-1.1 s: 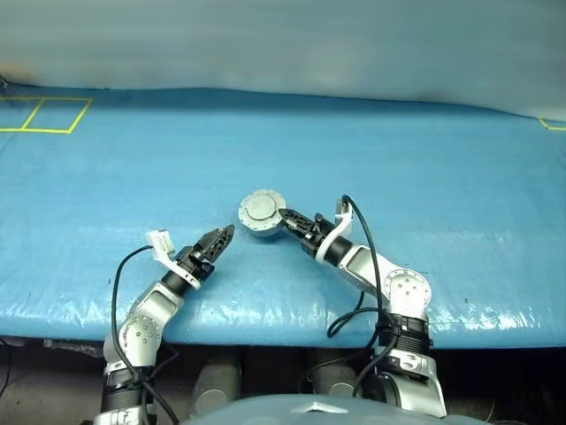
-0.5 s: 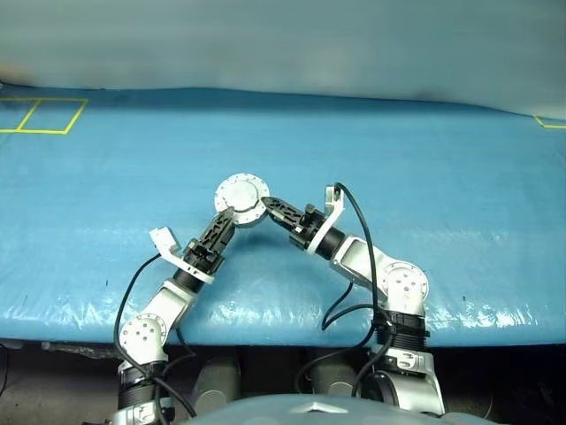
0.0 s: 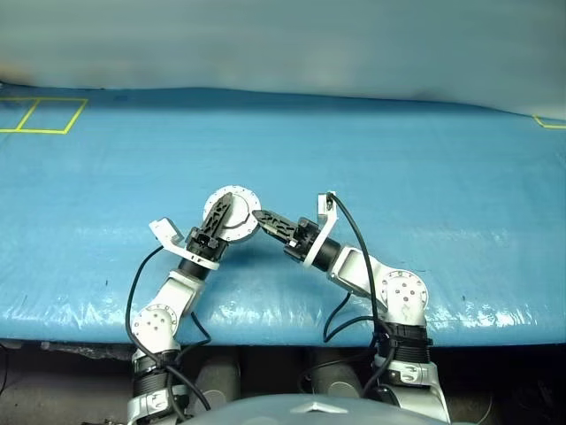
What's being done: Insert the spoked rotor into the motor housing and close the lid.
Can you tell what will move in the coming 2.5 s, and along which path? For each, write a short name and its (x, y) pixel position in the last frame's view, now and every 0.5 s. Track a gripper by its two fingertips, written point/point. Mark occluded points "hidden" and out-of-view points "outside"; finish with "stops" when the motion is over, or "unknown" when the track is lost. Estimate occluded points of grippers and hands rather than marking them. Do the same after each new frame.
round silver motor housing: (232, 214) (233, 218) (202, 220) (166, 206) stops
left gripper: (231, 192)/(231, 210) (231, 197)/(231, 211) (195, 200)/(198, 213) (157, 183)/(163, 198) (103, 201)/(116, 217) (233, 201)/(260, 226)
right gripper: (252, 211)/(255, 221) (252, 212)/(255, 222) (265, 196)/(269, 206) (265, 198)/(269, 208) (262, 205)/(267, 216) (284, 226)/(307, 205)

